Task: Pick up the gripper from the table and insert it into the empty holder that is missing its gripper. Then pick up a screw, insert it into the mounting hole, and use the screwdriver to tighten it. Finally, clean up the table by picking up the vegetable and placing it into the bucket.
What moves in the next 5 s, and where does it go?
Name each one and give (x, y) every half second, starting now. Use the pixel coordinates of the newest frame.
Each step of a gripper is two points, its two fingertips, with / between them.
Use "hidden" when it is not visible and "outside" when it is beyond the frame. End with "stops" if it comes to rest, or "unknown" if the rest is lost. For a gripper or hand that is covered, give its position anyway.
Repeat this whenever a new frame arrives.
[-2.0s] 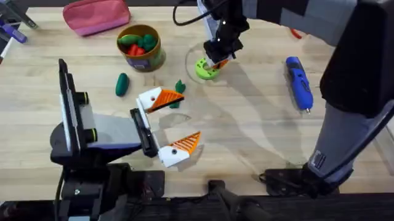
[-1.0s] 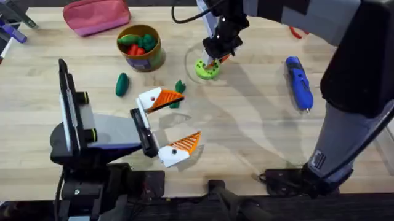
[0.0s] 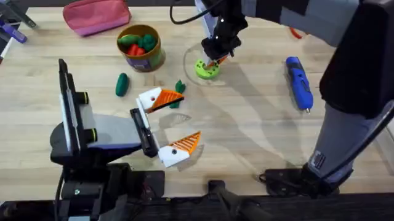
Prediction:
small black screw: (205, 69) (205, 69) (205, 69) (204, 69) (204, 69) (205, 68) (211, 61) (219, 56) (219, 41) hidden hidden
right gripper: (204, 67)/(206, 69) (204, 67)/(206, 69) (204, 68)/(206, 69) (203, 68)/(206, 69) (203, 67)/(206, 69) (204, 66)/(207, 67) (210, 59)/(212, 60) (217, 53)/(220, 55) (218, 38)/(220, 40) (207, 46)/(210, 48) (192, 63)/(194, 65)

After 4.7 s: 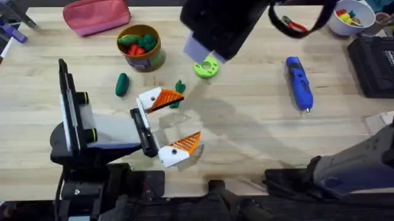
right gripper: (199, 56)/(202, 58) (187, 68)/(189, 70) (174, 80)/(176, 82) (161, 92)/(163, 94) (158, 92)/(161, 94) (156, 93)/(159, 95) (154, 93)/(156, 95) stops

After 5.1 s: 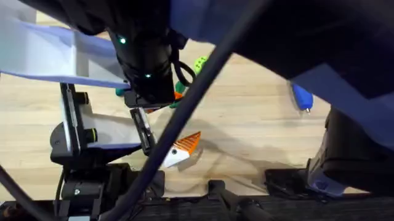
right gripper: (153, 93)/(155, 95) (153, 94)/(155, 96) (151, 95)/(154, 97) (151, 95)/(154, 97) (151, 95)/(154, 97) (151, 95)/(154, 97) (151, 96)/(154, 98) (151, 97)/(154, 98) (151, 97)/(154, 99) (152, 87)/(154, 109) (152, 81)/(154, 116)

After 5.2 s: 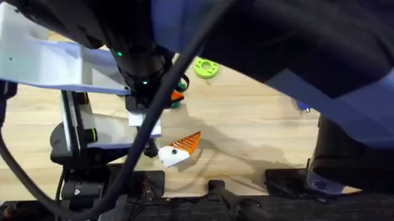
small black screw: hidden (153, 98) (153, 98) (153, 98) (153, 98) (153, 98) (154, 102) (160, 116) stops
left gripper: (183, 98)/(200, 131) (183, 98)/(200, 131) (183, 98)/(200, 131) (183, 98)/(200, 131) (183, 98)/(200, 131) (183, 98)/(200, 131) (185, 100)/(198, 128) (191, 112)/(192, 114) stops
right gripper: (152, 80)/(154, 117) (190, 71)/(171, 106) (245, 52)/(212, 82) (319, 77)/(276, 87) (350, 81)/(302, 81) (347, 82)/(300, 77) (347, 82)/(300, 76) (348, 78)/(302, 73) (355, 69)/(310, 60) (333, 65)/(293, 63) (313, 74)/(280, 74)

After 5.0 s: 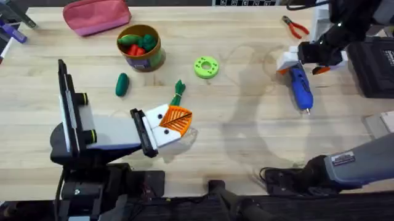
blue electric screwdriver: (299, 84) (299, 84) (299, 84) (299, 84) (299, 73) (299, 59) (311, 31) (332, 10) (277, 7) (213, 19) (168, 31)
right gripper: (313, 74)/(280, 74) (312, 78)/(281, 78) (309, 80)/(281, 80) (307, 80)/(287, 79) (308, 69)/(289, 67) (309, 54)/(289, 53) (319, 10)/(301, 10) (338, 0)/(319, 0) (279, 0)/(263, 0) (207, 0)/(196, 6) (158, 8)/(151, 20)

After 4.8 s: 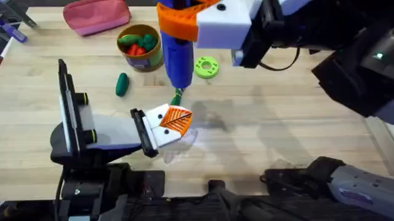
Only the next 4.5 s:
blue electric screwdriver: (176, 28) (157, 36) (137, 43) (128, 46) (120, 55) (116, 60) (116, 60) (116, 61) (117, 61) (120, 61)
right gripper: (165, 0)/(158, 10) (147, 20)/(141, 35) (128, 39)/(125, 59) (120, 49)/(117, 69) (114, 59)/(112, 79) (111, 65)/(108, 84) (111, 65)/(109, 84) (111, 65)/(109, 85) (111, 65)/(109, 85) (115, 64)/(113, 82)

